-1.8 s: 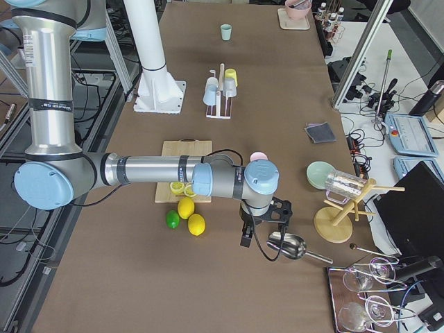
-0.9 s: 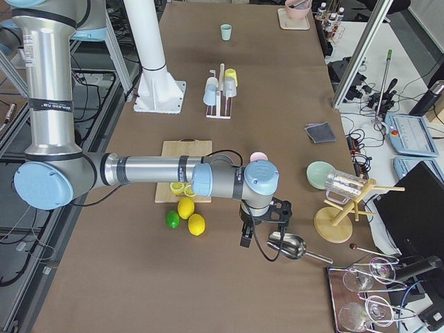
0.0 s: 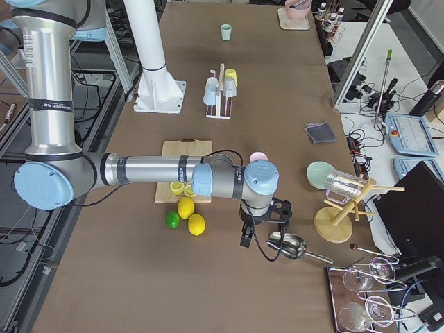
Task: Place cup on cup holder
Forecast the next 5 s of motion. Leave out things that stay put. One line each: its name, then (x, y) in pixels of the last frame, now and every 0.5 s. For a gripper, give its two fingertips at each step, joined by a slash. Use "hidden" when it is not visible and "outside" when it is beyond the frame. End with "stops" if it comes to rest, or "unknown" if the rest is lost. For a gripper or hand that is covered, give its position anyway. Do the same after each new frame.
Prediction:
robot's left gripper: outside/(233, 0) outside/(235, 1) outside outside outside/(243, 6) (249, 2)/(242, 11) (241, 16)/(232, 24) (235, 28)/(223, 32) (232, 32)/(220, 34) (231, 34)/(219, 36) (228, 34)/(217, 35)
robot's right gripper: (251, 217)/(245, 242) (251, 217)/(246, 241) (252, 215)/(247, 239) (254, 213)/(249, 238) (255, 212)/(251, 236) (256, 207)/(252, 231) (256, 203)/(253, 227) (252, 188)/(253, 209) (254, 170)/(259, 188) (257, 155)/(264, 171) (263, 141)/(272, 155)

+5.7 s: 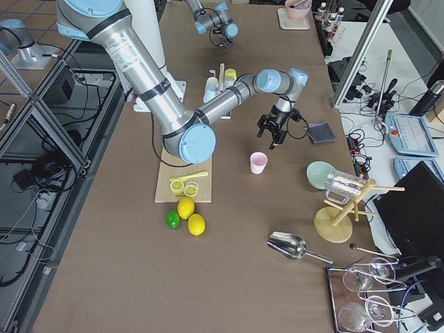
robot's left gripper: (227, 32)/(216, 33) (227, 31)/(215, 32) (227, 31)/(216, 32) (227, 30)/(215, 31) (227, 30)/(216, 30) (229, 25)/(221, 26) (243, 16)/(234, 17) (257, 13)/(248, 15) (262, 13)/(253, 17) (263, 12)/(255, 18) (264, 15)/(256, 20)
robot's right gripper: (258, 138)/(270, 149) (256, 140)/(270, 149) (260, 141)/(276, 149) (256, 145)/(272, 153) (253, 148)/(270, 155) (251, 151)/(268, 158) (251, 154)/(268, 160) (250, 155)/(267, 161) (250, 156)/(268, 162) (250, 158)/(268, 164) (250, 159)/(267, 166)

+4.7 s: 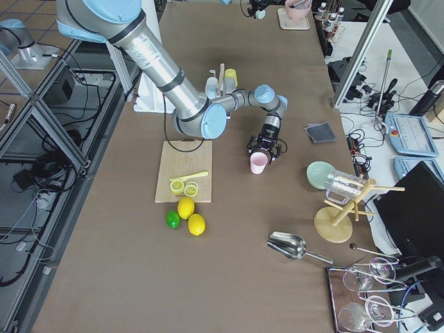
pink cup: (259, 162) (259, 162) (259, 161) (261, 154) (266, 142) (271, 127) (277, 111) (283, 104) (289, 99) (295, 94) (296, 102)
mint green cup: (260, 13) (263, 13) (266, 13) (264, 13) (255, 14) (238, 22) (221, 31) (215, 40) (212, 50) (210, 60) (211, 63)
robot's left gripper: (262, 13)/(254, 20) (264, 15)/(257, 21) (269, 17)/(262, 23) (268, 19)/(259, 24) (262, 16)/(252, 20) (246, 23)/(235, 26) (226, 34)/(214, 36) (216, 45)/(204, 46) (215, 56)/(203, 57) (216, 64)/(204, 65) (218, 68)/(206, 69)
robot's right gripper: (250, 159)/(268, 165) (250, 160)/(267, 166) (251, 161)/(265, 166) (253, 157)/(267, 161) (258, 142)/(272, 147) (269, 127)/(282, 132) (272, 107)/(285, 113) (274, 92)/(287, 97) (281, 90)/(295, 94) (289, 91)/(303, 95) (291, 101)/(305, 104)

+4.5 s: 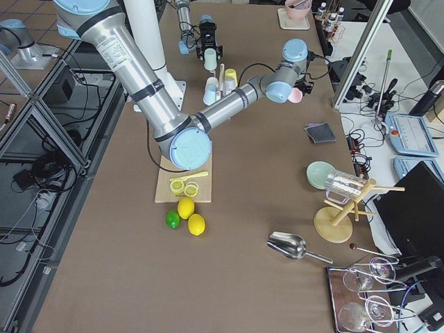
pink cup: (295, 94) (296, 101) (294, 99) (285, 90) (274, 81) (262, 78) (255, 78) (241, 76) (238, 78) (235, 80) (234, 82)
mint green cup: (210, 60) (211, 63) (212, 66) (211, 67) (211, 67) (211, 70) (212, 74) stops
robot's left gripper: (216, 64)/(204, 64) (218, 68)/(206, 69) (218, 71)/(206, 72) (217, 72)/(205, 72) (217, 72)/(205, 73) (217, 72)/(204, 73) (218, 71)/(202, 72) (219, 70)/(203, 70) (229, 60)/(212, 62) (243, 47)/(227, 50) (257, 42)/(242, 45)
robot's right gripper: (289, 91)/(303, 94) (291, 101)/(305, 103) (287, 98)/(301, 100) (281, 91)/(296, 92) (268, 82)/(281, 84) (253, 82)/(266, 85) (248, 80)/(260, 83) (234, 77)/(246, 80) (230, 81)/(242, 84) stops

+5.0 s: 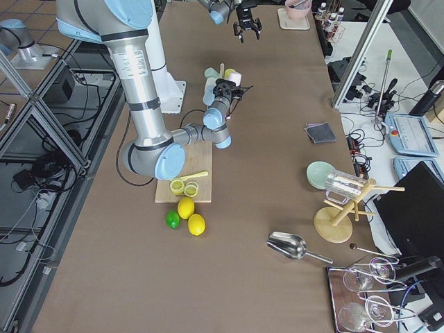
pink cup: (234, 82) (234, 82) (233, 85) (230, 91) (228, 96) stops
robot's left gripper: (257, 42)/(243, 45) (258, 42)/(247, 47) (257, 35)/(248, 41) (254, 25)/(248, 33) (253, 13)/(250, 21) (244, 0)/(244, 5) outside/(243, 0) stops
robot's right gripper: (227, 83)/(240, 86) (227, 84)/(239, 86) (227, 84)/(240, 87) (227, 84)/(243, 88) (231, 97)/(249, 100) (235, 122)/(253, 128) (249, 146)/(263, 161) (267, 174)/(274, 196) (266, 196)/(265, 218) (243, 223)/(237, 248) (235, 234)/(226, 260)

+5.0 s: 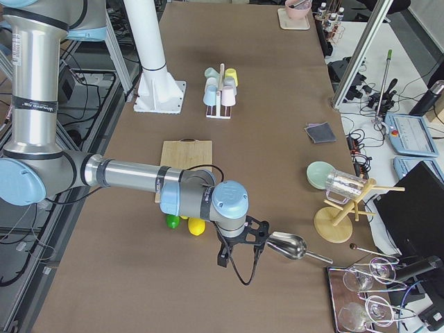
robot's right gripper: (234, 234)/(226, 260) (231, 236)/(225, 262) (226, 240)/(220, 266) stops

